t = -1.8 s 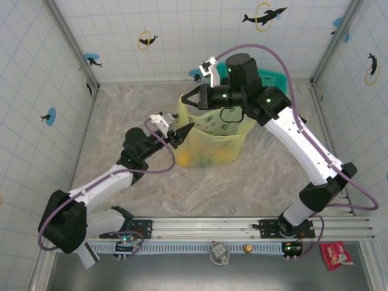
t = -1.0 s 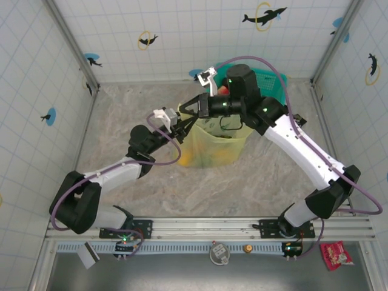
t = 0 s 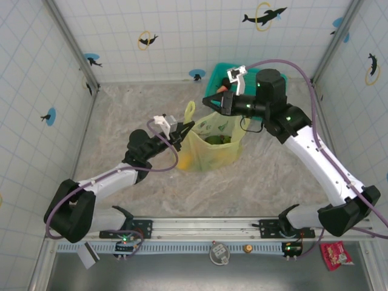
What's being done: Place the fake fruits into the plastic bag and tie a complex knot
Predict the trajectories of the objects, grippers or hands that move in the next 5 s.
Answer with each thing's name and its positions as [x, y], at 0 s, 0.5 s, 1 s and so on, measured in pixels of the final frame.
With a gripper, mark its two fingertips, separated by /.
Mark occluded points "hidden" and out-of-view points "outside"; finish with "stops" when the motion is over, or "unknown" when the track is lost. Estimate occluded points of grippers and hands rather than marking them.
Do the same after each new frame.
yellow-green plastic bag: [210, 141] [211, 141] [210, 141] [210, 141] [208, 138] [206, 135] [205, 132] [204, 131] [201, 133] [195, 141] [195, 141]
robot's left gripper: [194, 123]/[194, 123] [195, 125]/[195, 125] [194, 125]/[194, 125] [192, 126]/[192, 126] [177, 119]/[177, 119] [178, 114]/[178, 114] [181, 108]/[181, 108] [182, 109]/[182, 109] [179, 106]/[179, 106] [176, 119]/[176, 119] [175, 119]/[175, 119]
robot's right gripper: [204, 100]/[207, 101] [187, 104]/[194, 104] [196, 105]/[197, 105] [200, 106]/[206, 106] [228, 114]/[240, 102] [237, 116]/[256, 105] [230, 106]/[243, 93] [217, 99]/[224, 89] [220, 95]/[220, 95] [217, 132]/[226, 122] [220, 134]/[234, 114]

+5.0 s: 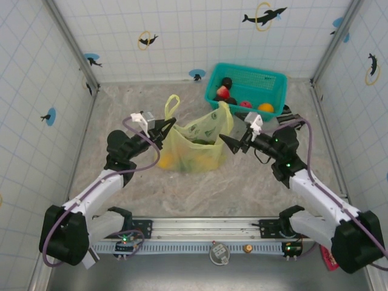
yellow-green plastic bag: [195, 141] [194, 142] [194, 140] [199, 136] [199, 135] [200, 135] [203, 136] [203, 137] [203, 137] stops
robot's left gripper: [175, 119]/[175, 119] [180, 123]/[180, 123] [178, 119]/[178, 119] [174, 115]/[174, 115] [176, 117]/[176, 117] [173, 116]/[173, 116] [163, 114]/[163, 114] [171, 111]/[171, 111] [173, 112]/[173, 112] [180, 117]/[180, 117] [181, 115]/[182, 115]
robot's right gripper: [220, 134]/[235, 114] [205, 111]/[215, 96] [208, 100]/[208, 100] [220, 106]/[228, 98] [221, 97]/[228, 91] [224, 85]/[224, 85] [241, 85]/[241, 85] [229, 114]/[245, 98] [233, 131]/[247, 112] [223, 106]/[231, 90] [217, 99]/[218, 97]

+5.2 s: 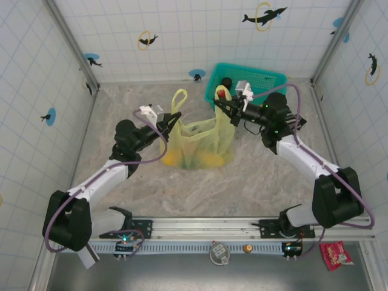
yellow-green plastic bag: [200, 139] [199, 144] [199, 145] [200, 144] [201, 143] [200, 145] [198, 149] stops
robot's left gripper: [181, 114]/[181, 114] [187, 120]/[187, 120] [186, 120]/[186, 120] [185, 120]/[185, 120] [187, 123]/[187, 123] [187, 120]/[187, 120] [195, 125]/[195, 125] [194, 124]/[195, 125] [195, 128]/[195, 128] stops
robot's right gripper: [215, 101]/[215, 100] [206, 123]/[210, 114] [215, 120]/[224, 107] [228, 110]/[235, 103] [218, 116]/[222, 108] [208, 113]/[208, 113] [200, 123]/[200, 123] [197, 128]/[197, 128] [201, 133]/[204, 125] [208, 126]/[209, 125] [206, 127]/[208, 124]

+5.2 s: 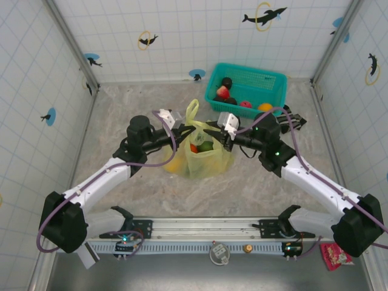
robot's right gripper: [204, 130]/[206, 124] [202, 123]/[202, 123] [192, 124]/[192, 124] [193, 122]/[193, 122] [194, 131]/[195, 126] [196, 128]/[196, 128] [199, 121]/[199, 121] [195, 126]/[195, 126] [197, 128]/[199, 119] [207, 129]/[210, 120] [207, 129]/[207, 129]

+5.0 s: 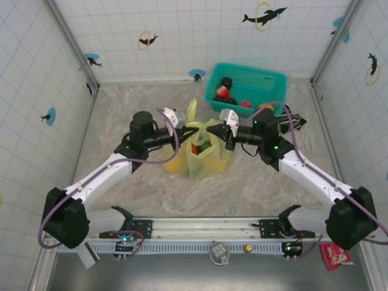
robot's right gripper: [207, 129]/[207, 129] [199, 129]/[199, 129] [198, 130]/[198, 130] [198, 133]/[198, 133] [204, 125]/[207, 119] [198, 101]/[206, 93] [203, 102]/[203, 102] [201, 96]/[207, 97] [199, 105]/[202, 106] [199, 109]/[203, 110] [202, 110]/[204, 110]

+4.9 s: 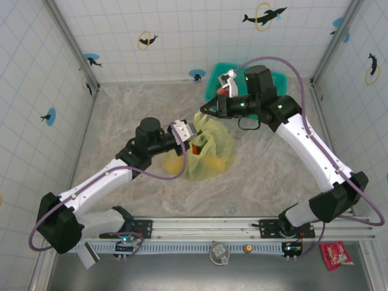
robot's left gripper: [201, 132]/[201, 132] [201, 131]/[201, 132] [198, 126]/[198, 126] [198, 129]/[198, 129] [196, 129]/[196, 130] [189, 126]/[193, 131] [189, 126]/[193, 133] [192, 122]/[196, 129] [195, 125]/[195, 125] [196, 126]/[196, 127] [197, 132]/[197, 132]
robot's right gripper: [201, 110]/[205, 110] [207, 108]/[207, 108] [217, 124]/[217, 124] [202, 140]/[202, 140] [198, 132]/[198, 132] [198, 132]/[198, 132] [198, 132]/[198, 132] [197, 132]/[197, 132] [198, 132]/[204, 130] [204, 136]/[211, 121] [196, 135]/[198, 123]

